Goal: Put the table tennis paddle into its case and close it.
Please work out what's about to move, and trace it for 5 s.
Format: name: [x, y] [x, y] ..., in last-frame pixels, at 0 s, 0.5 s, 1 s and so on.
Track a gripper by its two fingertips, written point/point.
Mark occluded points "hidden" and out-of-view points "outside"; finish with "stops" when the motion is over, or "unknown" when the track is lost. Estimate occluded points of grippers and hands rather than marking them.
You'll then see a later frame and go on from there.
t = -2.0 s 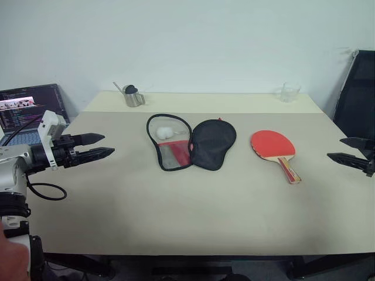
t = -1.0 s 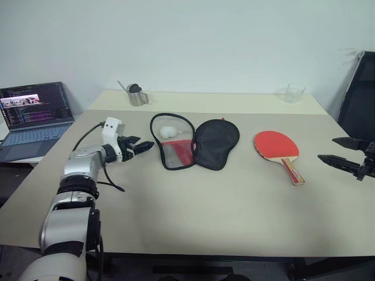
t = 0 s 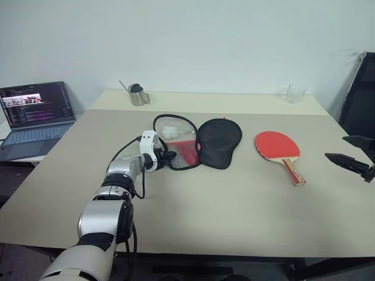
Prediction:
red table tennis paddle: [279, 151] [281, 152] [281, 152] [282, 152] [282, 152] [282, 152] [282, 152] [281, 151] [277, 149] [267, 139] [246, 112]
left gripper: [168, 153]/[177, 154] [172, 154]/[175, 155] [176, 152]/[179, 153] [182, 156]/[184, 157] [179, 156]/[190, 159] [176, 149]/[189, 157] [175, 141]/[182, 152] [178, 140]/[185, 151] [177, 141]/[184, 152] [177, 142]/[184, 153] [175, 143]/[182, 155]
right gripper: [342, 138]/[325, 154] [335, 140]/[318, 156] [335, 142]/[318, 159] [333, 143]/[317, 159] [333, 143]/[317, 159] [325, 149]/[306, 159] [314, 155]/[292, 159] [302, 159]/[280, 162] [290, 162]/[276, 165] [275, 153]/[267, 155] [253, 129]/[245, 131]

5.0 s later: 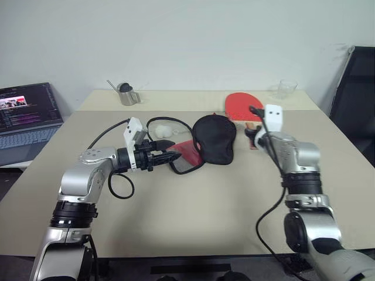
red table tennis paddle: [246, 112] [214, 124] [216, 132] [212, 133] [209, 133] [209, 133] [209, 133] [206, 132] [209, 130] [213, 132] [213, 134]
left gripper: [175, 143]/[182, 155] [175, 150]/[183, 161] [174, 153]/[182, 165] stops
right gripper: [253, 129]/[245, 131] [220, 139]/[213, 141] [220, 146]/[212, 147] [216, 147]/[209, 148] [214, 148]/[206, 149] [215, 148]/[208, 149] [215, 148]/[208, 149] [213, 145]/[206, 146] [215, 143]/[208, 145] [218, 144]/[211, 145] [221, 141]/[211, 142]

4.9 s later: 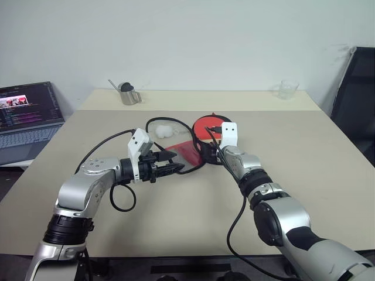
red and black paddle case: [191, 142] [191, 142] [191, 142] [193, 142] [200, 140] [208, 139] [213, 138] [216, 138] [213, 138] stops
left gripper: [178, 154]/[185, 165] [166, 149]/[175, 157] [155, 148]/[163, 152] [148, 155]/[152, 156] [171, 149]/[174, 150] [193, 143]/[196, 144] [204, 133]/[207, 134] [172, 134]/[174, 136] [162, 133]/[172, 146] [162, 135]/[174, 151] [164, 137]/[176, 153]
right gripper: [219, 145]/[210, 146] [230, 124]/[213, 128] [260, 118]/[238, 118] [220, 142]/[207, 161] [238, 141]/[224, 158] [256, 140]/[240, 156] [268, 139]/[251, 152] [250, 148]/[233, 150] [242, 153]/[227, 152] [228, 147]/[219, 153] [221, 144]/[216, 154]

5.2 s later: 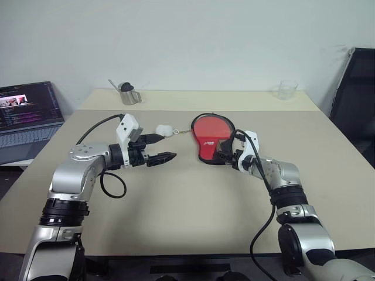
red table tennis paddle: [213, 134] [213, 134] [212, 134] [212, 134] [212, 135] [215, 144] [216, 162] [216, 180] [214, 193] stops
red and black paddle case: [213, 138] [213, 138] [213, 138] [212, 138] [213, 139] [215, 147] [216, 167] [216, 186] [214, 200] stops
white plush zipper charm: [164, 131] [164, 131] [164, 131] [163, 131] [164, 131] [169, 131] [178, 136] [183, 147] [186, 154] stops
left gripper: [165, 138]/[177, 154] [167, 137]/[179, 154] [169, 137]/[181, 154] [171, 138]/[182, 156] [171, 139]/[183, 157] [173, 140]/[184, 158] [177, 140]/[187, 158] [186, 143]/[193, 162] [190, 144]/[196, 163] [190, 143]/[197, 161] [179, 137]/[190, 153]
right gripper: [221, 144]/[216, 153] [222, 144]/[216, 150] [224, 147]/[219, 149] [226, 152]/[221, 152] [227, 154]/[224, 155] [232, 165]/[229, 166] [237, 189]/[234, 190] [238, 213]/[235, 214] [236, 228]/[232, 231] [242, 221]/[236, 226] [265, 184]/[253, 196]

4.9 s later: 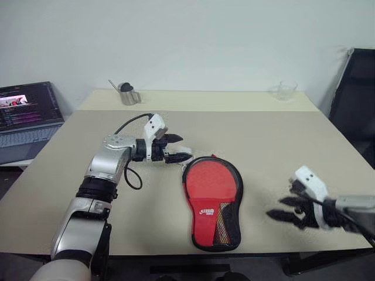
white plush zipper charm: [184, 155] [185, 155] [188, 154] [191, 152] [195, 149] [206, 145] [212, 146] hidden hidden hidden [235, 151]
left gripper: [183, 139]/[193, 156] [172, 138]/[187, 150] [177, 146]/[192, 155] [184, 148]/[195, 155] [191, 150]/[197, 155] [203, 147]/[207, 151] [213, 148]/[216, 151] [225, 148]/[228, 152] [230, 148]/[235, 156] [226, 141]/[240, 159] [221, 140]/[236, 156]
right gripper: [278, 201]/[266, 213] [227, 159]/[212, 171] [206, 173]/[192, 184] [204, 173]/[191, 185] [203, 174]/[189, 185] [202, 174]/[188, 185] [202, 175]/[188, 186] [203, 177]/[190, 188] [205, 179]/[192, 191] [207, 179]/[194, 191] [220, 176]/[209, 189]

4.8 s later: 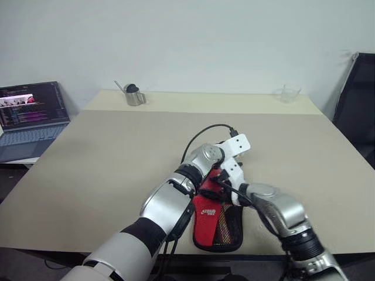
white plush zipper charm: [236, 152] [234, 151] [233, 151] [232, 151] [233, 151] [234, 153] [236, 155] [250, 157] [261, 168] [267, 189] [271, 211]
left gripper: [224, 142]/[241, 159] [215, 138]/[228, 152] [199, 139]/[207, 153] [202, 158]/[212, 176] [210, 164]/[223, 182] [211, 167]/[225, 184] [212, 169]/[226, 186] [214, 169]/[228, 185] [217, 169]/[231, 185] [219, 170]/[233, 187] [220, 171]/[234, 188]
right gripper: [210, 179]/[198, 191] [235, 171]/[225, 185] [252, 160]/[241, 174] [255, 136]/[241, 143] [243, 141]/[228, 142] [237, 147]/[226, 149] [238, 150]/[230, 153] [251, 153]/[244, 156] [262, 163]/[255, 166] [269, 183]/[262, 189] [273, 203]/[266, 212]

